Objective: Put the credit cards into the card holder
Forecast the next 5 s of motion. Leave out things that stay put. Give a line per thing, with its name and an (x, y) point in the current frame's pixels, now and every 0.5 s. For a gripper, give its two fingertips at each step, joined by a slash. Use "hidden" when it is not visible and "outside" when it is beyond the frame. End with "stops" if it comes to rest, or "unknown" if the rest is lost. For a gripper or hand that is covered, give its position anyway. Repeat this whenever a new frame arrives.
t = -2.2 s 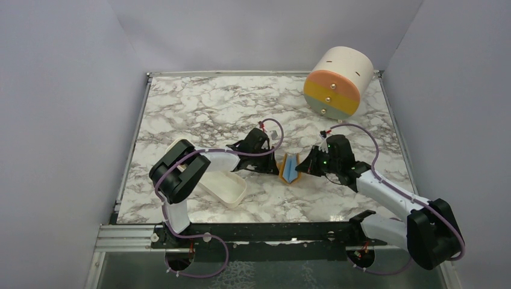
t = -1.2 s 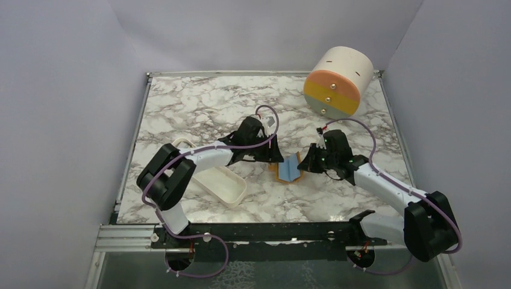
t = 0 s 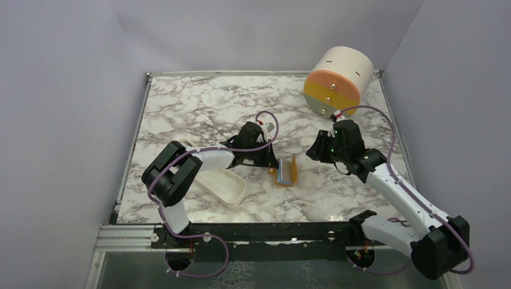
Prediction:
robot's left gripper: (279, 166)/(279, 166) (281, 165)/(281, 165) (281, 164)/(281, 164) (280, 165)/(280, 165) (279, 167)/(279, 167) (277, 167)/(281, 167) (278, 166)/(282, 165) (278, 168)/(278, 168) (281, 164)/(281, 164) (278, 163)/(284, 163) (260, 153)/(270, 151)
robot's right gripper: (307, 153)/(313, 154) (290, 158)/(295, 158) (283, 169)/(291, 170) (280, 173)/(291, 174) (281, 173)/(290, 174) (285, 175)/(290, 175) (286, 176)/(291, 176) (299, 176)/(304, 176) (290, 161)/(298, 162) (286, 170)/(298, 171) (280, 168)/(293, 169)

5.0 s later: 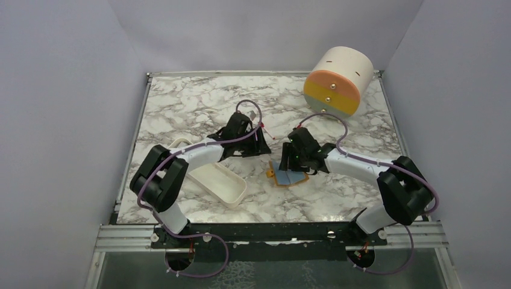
orange card holder with blue sleeves: (288, 173) (281, 177) (279, 178) (277, 178) (278, 180) (280, 183) (282, 181) (283, 180) (284, 180) (288, 177) (292, 174)
robot's left gripper: (261, 153)/(270, 151) (223, 134)/(232, 132) (224, 141)/(231, 140) (236, 148)/(243, 148) (254, 156)/(259, 156) (271, 176)/(277, 177) (270, 190)/(274, 191) (272, 190)/(273, 191) (267, 183)/(268, 183) (273, 174)/(273, 174) (275, 153)/(276, 153)
robot's right gripper: (280, 168)/(293, 169) (277, 174)/(289, 173) (277, 180)/(289, 177) (278, 177)/(289, 176) (278, 176)/(289, 174) (280, 177)/(291, 176) (281, 176)/(291, 176) (283, 176)/(293, 176) (285, 176)/(295, 176) stops

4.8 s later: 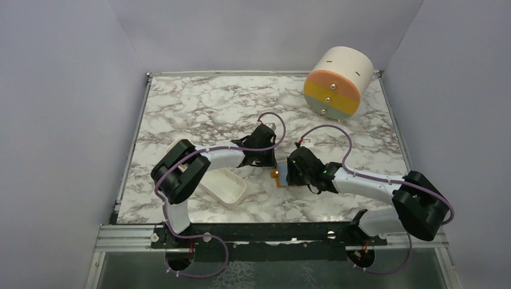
gold credit card: hidden hidden (188, 157) (188, 157) hidden hidden hidden hidden hidden hidden (203, 134)
robot's left gripper: (275, 163)/(275, 163) (258, 140)/(265, 140) (218, 126)/(226, 128) (191, 138)/(200, 142) (183, 146)/(193, 150) (180, 148)/(190, 153) (181, 150)/(190, 155) (179, 149)/(186, 153) (180, 149)/(184, 151) (183, 148)/(183, 148) (189, 133)/(189, 133)
robot's right gripper: (288, 178)/(299, 177) (286, 174)/(297, 173) (285, 173)/(294, 172) (284, 175)/(293, 173) (282, 175)/(291, 173) (282, 173)/(291, 171) (282, 173)/(291, 171) (282, 173)/(291, 171) (283, 174)/(292, 171) (283, 173)/(292, 171) (284, 167)/(293, 164)

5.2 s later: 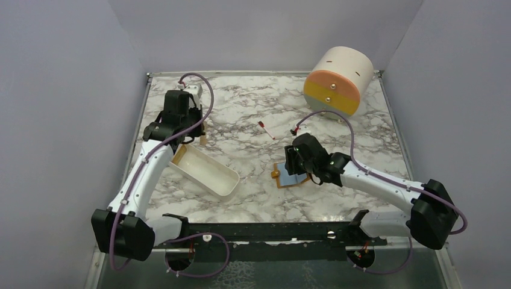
gold credit card: (203, 134) (248, 144) (283, 168) (284, 173) (284, 176) (285, 177) (286, 177) stops
robot's left gripper: (204, 127)/(204, 127) (246, 138)/(246, 138) (283, 161)/(283, 161) (285, 165)/(285, 165) (283, 169)/(283, 169) (283, 170)/(283, 170) (284, 170)/(284, 170) stops
robot's right gripper: (287, 165)/(296, 163) (301, 163)/(309, 162) (304, 171)/(309, 170) (302, 175)/(306, 175) (300, 174)/(304, 174) (300, 175)/(304, 175) (300, 175)/(304, 175) (300, 177)/(304, 177) (300, 177)/(304, 177) (301, 178)/(304, 179) (303, 182)/(306, 183)

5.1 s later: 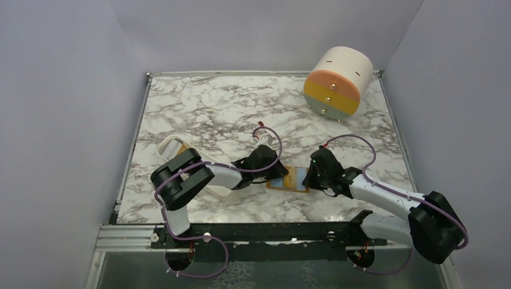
robot's left gripper: (286, 172)/(287, 172) (280, 171)/(286, 171) (287, 175)/(289, 175) (291, 176)/(293, 176) (290, 176)/(297, 176) (282, 168)/(290, 168) (247, 145)/(256, 145) (204, 133)/(212, 134) (179, 139)/(187, 141) (172, 145)/(181, 148) (172, 146)/(182, 149)
robot's right gripper: (303, 182)/(306, 183) (303, 182)/(306, 183) (302, 182)/(305, 183) (301, 181)/(304, 181) (304, 179)/(310, 180) (300, 173)/(305, 175) (287, 172)/(294, 173) (282, 172)/(289, 173) stops

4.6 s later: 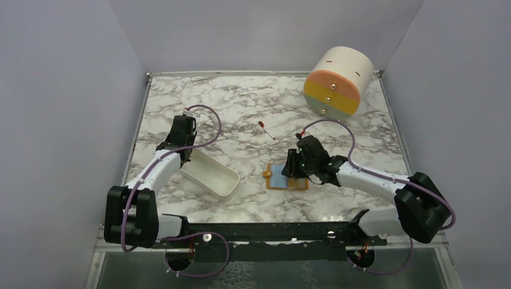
gold credit card: hidden hidden hidden hidden hidden hidden hidden (191, 147) (207, 147) (227, 149) (235, 152)
robot's left gripper: (172, 146)/(181, 148) (172, 147)/(181, 150) (171, 147)/(179, 150) (173, 148)/(176, 149) (176, 147)/(176, 147) (177, 146)/(177, 146) (176, 143)/(176, 143) (179, 142)/(179, 142) (204, 141)/(204, 141) (224, 145)/(224, 145) (226, 148)/(229, 147)
robot's right gripper: (283, 172)/(289, 172) (282, 171)/(289, 171) (283, 170)/(289, 170) (283, 170)/(289, 170) (283, 171)/(289, 170) (284, 168)/(291, 168) (284, 167)/(291, 167) (269, 163)/(277, 161) (238, 158)/(245, 156) (231, 156)/(236, 155) (237, 160)/(237, 160)

